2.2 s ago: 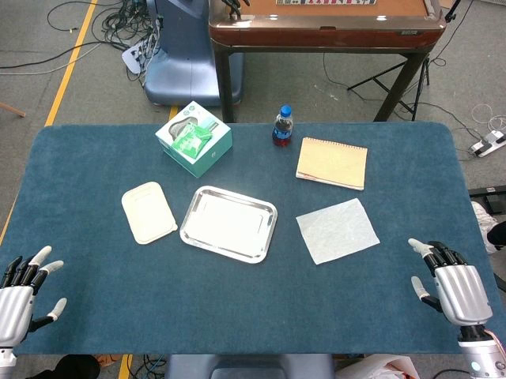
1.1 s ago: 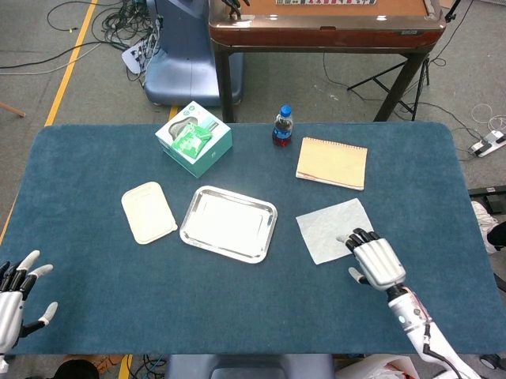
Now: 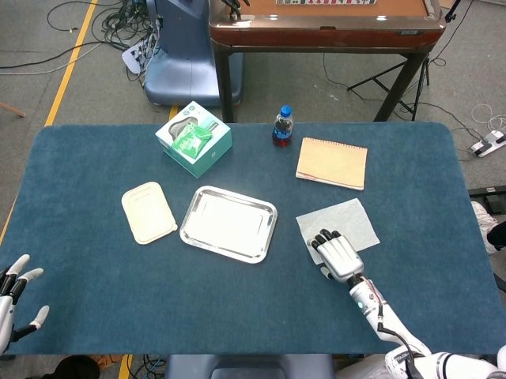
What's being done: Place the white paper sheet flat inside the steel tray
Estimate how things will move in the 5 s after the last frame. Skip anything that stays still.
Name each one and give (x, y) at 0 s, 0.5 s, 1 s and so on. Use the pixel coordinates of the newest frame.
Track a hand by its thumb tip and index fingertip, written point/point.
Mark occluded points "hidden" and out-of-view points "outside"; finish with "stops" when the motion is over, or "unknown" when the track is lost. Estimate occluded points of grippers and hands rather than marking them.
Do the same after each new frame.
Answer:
white paper sheet: (338, 231) (338, 231) (337, 229) (338, 227) (339, 225) (335, 221) (307, 214) (266, 211) (252, 214) (241, 218) (230, 217)
left robot hand: (47, 307)/(43, 271) (46, 306)/(41, 270) (47, 306)/(42, 270) (47, 306)/(42, 270) (48, 306)/(43, 270) (47, 307)/(43, 270) (43, 308)/(38, 272) (38, 311)/(33, 275) stops
right robot hand: (322, 268)/(308, 242) (319, 263)/(308, 238) (318, 258)/(309, 236) (319, 253)/(313, 237) (321, 249)/(318, 238) (319, 242)/(316, 231) (294, 228)/(290, 217) (252, 218)/(244, 204) (236, 219)/(225, 203) (222, 225)/(213, 209) (210, 229)/(202, 214)

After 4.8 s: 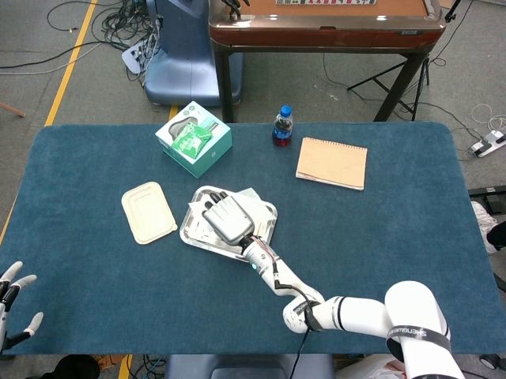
right robot hand: (212, 227)/(204, 213) (206, 230)/(199, 215) (202, 230)/(193, 213) (198, 229)/(187, 211) (224, 221)/(211, 197) (239, 221)/(228, 201) (247, 223)/(237, 203) (258, 224)/(249, 205) (259, 228)/(250, 210) (259, 235)/(250, 218) (255, 243)/(246, 226)

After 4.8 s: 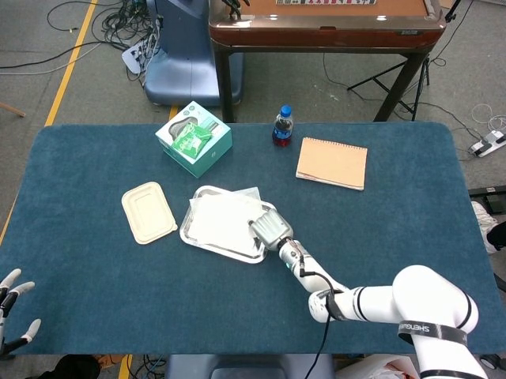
white paper sheet: (227, 218) (221, 224) (218, 227) (217, 227) (217, 225) (217, 221) (222, 217) (222, 217) (222, 217) (224, 220) (226, 223)
left robot hand: (40, 320)/(34, 283) (38, 321)/(33, 284) (37, 321)/(33, 284) (31, 324)/(25, 288) (25, 327)/(18, 291) (22, 328)/(15, 292) (22, 328)/(15, 292) (27, 326)/(20, 290) (30, 326)/(24, 290) stops
right robot hand: (258, 240)/(249, 223) (251, 248)/(241, 232) (239, 246)/(227, 229) (216, 249)/(203, 232) (206, 248)/(194, 232) (204, 246)/(193, 229) (208, 241)/(197, 223) (237, 230)/(226, 210) (253, 225)/(243, 205) (258, 229)/(248, 210) (261, 235)/(251, 218)

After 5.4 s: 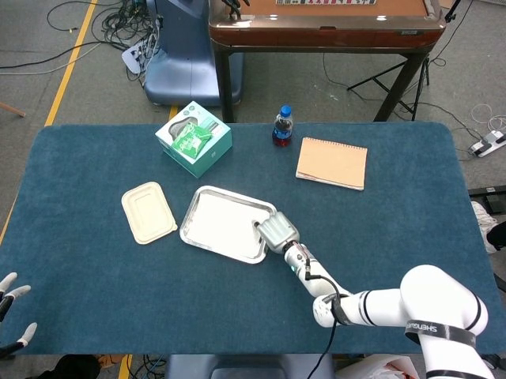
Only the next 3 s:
left robot hand: (36, 324)/(30, 287) (34, 324)/(28, 288) (35, 324)/(29, 287) (31, 326)/(26, 289) (31, 325)/(25, 289) (37, 319)/(32, 283) (43, 313)/(39, 276)
right robot hand: (264, 240)/(254, 223) (255, 238)/(243, 218) (248, 236)/(236, 216) (243, 236)/(232, 216) (248, 230)/(236, 210) (289, 227)/(273, 197) (340, 229)/(321, 187)

